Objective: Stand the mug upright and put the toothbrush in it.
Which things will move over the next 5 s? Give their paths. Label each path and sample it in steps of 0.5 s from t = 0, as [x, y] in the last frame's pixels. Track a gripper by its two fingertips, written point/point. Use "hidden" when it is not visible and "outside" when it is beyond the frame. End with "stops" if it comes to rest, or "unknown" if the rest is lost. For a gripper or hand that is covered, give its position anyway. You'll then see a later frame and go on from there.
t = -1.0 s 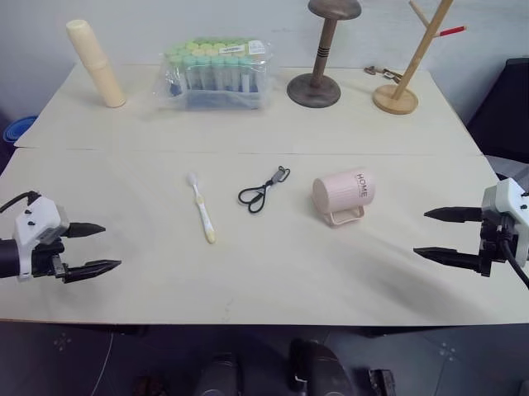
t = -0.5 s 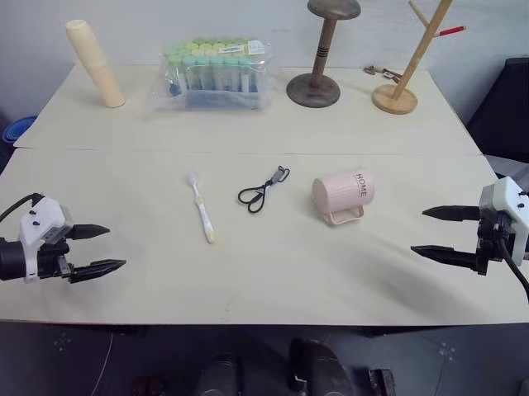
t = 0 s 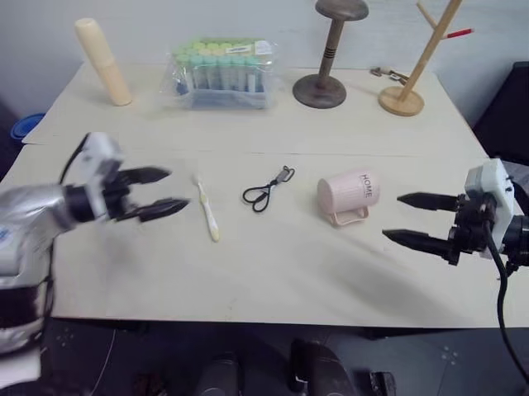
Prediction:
black-handled scissors: [264, 189] [264, 189] [264, 189] [190, 180] [106, 201] [93, 224] [90, 226] [82, 233] stops
white and yellow toothbrush: [202, 208] [202, 208] hidden hidden [202, 208] [202, 208] [200, 208] [194, 211] [191, 211] stops
left gripper: [172, 172]/[190, 201] [292, 171]/[296, 177] [286, 184]/[291, 189] [202, 170]/[207, 183] [121, 186]/[126, 201] [123, 203]/[128, 216] [183, 183]/[192, 225] [233, 204]/[231, 249] [237, 203]/[235, 248] [243, 201]/[240, 247] [245, 199]/[241, 245]
right gripper: [397, 198]/[382, 232] [374, 169]/[345, 203] [382, 173]/[350, 208] [367, 178]/[339, 213] [348, 184]/[327, 221] [337, 194]/[326, 236] [358, 197]/[344, 228] [359, 192]/[337, 202] [357, 197]/[342, 204] [341, 208]/[331, 211] [339, 205]/[330, 208]

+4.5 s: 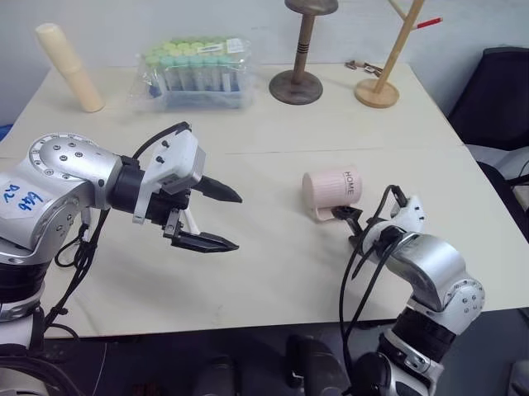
black-handled scissors: [82, 233] [82, 233] [82, 233] [82, 233] [82, 233] [82, 233] hidden hidden [101, 219] stops
pink mug: [335, 191] [334, 190] [334, 188] [315, 174] [293, 162] [259, 167] [255, 176] [252, 185] [256, 186] stops
white and yellow toothbrush: [188, 212] [188, 212] [188, 212] [188, 212] [188, 212] [190, 212] [195, 210] [201, 207] [208, 206] [195, 191] [221, 145]
left gripper: [243, 201]/[240, 247] [245, 199]/[241, 245] [246, 197]/[242, 244] [226, 183]/[230, 226] [201, 167]/[213, 204] [178, 161]/[195, 191] [193, 172]/[205, 191] [207, 183]/[214, 191] [215, 186]/[219, 192] [199, 177]/[208, 182] [224, 129]/[235, 140]
right gripper: [341, 208]/[331, 211] [339, 205]/[330, 208] [337, 201]/[330, 205] [325, 184]/[319, 192] [311, 166]/[306, 181] [286, 160]/[282, 186] [303, 164]/[297, 196] [319, 168]/[312, 205] [328, 147]/[318, 185] [332, 156]/[317, 202] [345, 155]/[324, 198]

